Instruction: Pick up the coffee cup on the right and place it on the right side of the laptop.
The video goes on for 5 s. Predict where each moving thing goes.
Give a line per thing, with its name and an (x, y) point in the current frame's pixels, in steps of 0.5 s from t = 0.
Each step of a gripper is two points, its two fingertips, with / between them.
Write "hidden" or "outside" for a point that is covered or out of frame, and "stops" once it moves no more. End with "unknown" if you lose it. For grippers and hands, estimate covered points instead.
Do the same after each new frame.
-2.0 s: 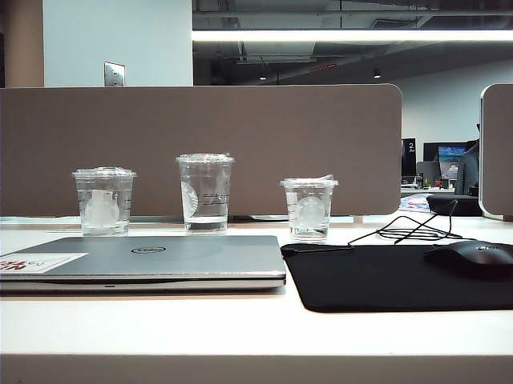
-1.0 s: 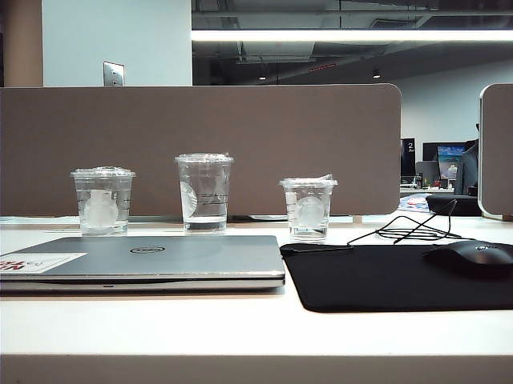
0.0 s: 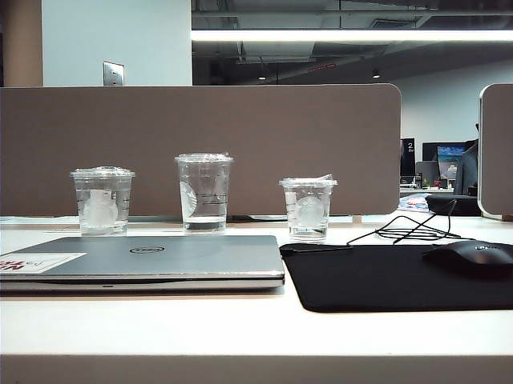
small clear plastic cup with lid: (309, 210) (309, 210) (309, 210) (309, 210) (309, 210) (309, 210) (308, 210) (307, 210) (304, 202) (322, 176) (327, 199)
robot's right gripper: outside (401, 91)/(450, 116) (313, 191)/(351, 191) (299, 209)/(337, 207) (293, 217)/(330, 216) (289, 210)/(325, 209) (288, 216)/(324, 216) (290, 216)/(319, 217) (286, 208)/(314, 211) (303, 180)/(333, 184) (303, 201)/(337, 205)

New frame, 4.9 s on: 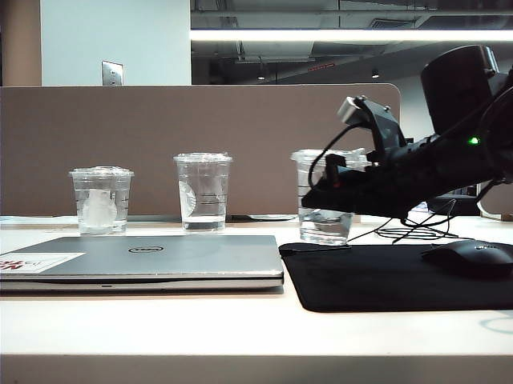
small clear plastic cup with lid: (327, 197) (323, 214) (321, 220) stops
robot's right gripper: (306, 201)/(340, 205) (299, 218)/(335, 218) (297, 228)/(340, 227) (304, 227)/(352, 226) (350, 199)/(404, 203) (416, 100)/(417, 101) (477, 60)/(478, 61) outside outside outside outside

